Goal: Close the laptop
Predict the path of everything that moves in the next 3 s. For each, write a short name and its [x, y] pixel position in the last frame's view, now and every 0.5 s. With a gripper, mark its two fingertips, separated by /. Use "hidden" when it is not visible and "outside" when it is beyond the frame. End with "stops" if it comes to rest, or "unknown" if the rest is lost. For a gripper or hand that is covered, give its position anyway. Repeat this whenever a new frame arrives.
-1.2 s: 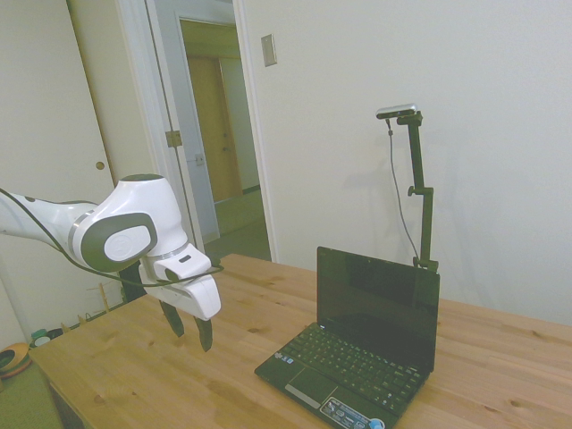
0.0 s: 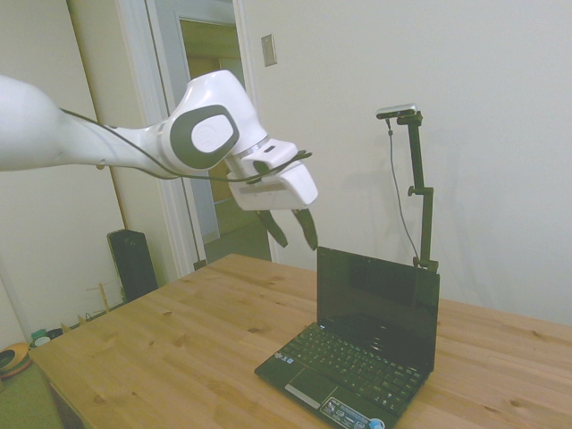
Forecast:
black laptop: [357, 340] [357, 340] [357, 340] [357, 340] [356, 344] [348, 360] [343, 370]
gripper: [318, 243]/[290, 240] [378, 227]/[348, 223] [401, 255]/[371, 246] [393, 261]/[369, 254] [379, 270]/[365, 264] [349, 286]/[349, 285] [318, 336]/[318, 336]

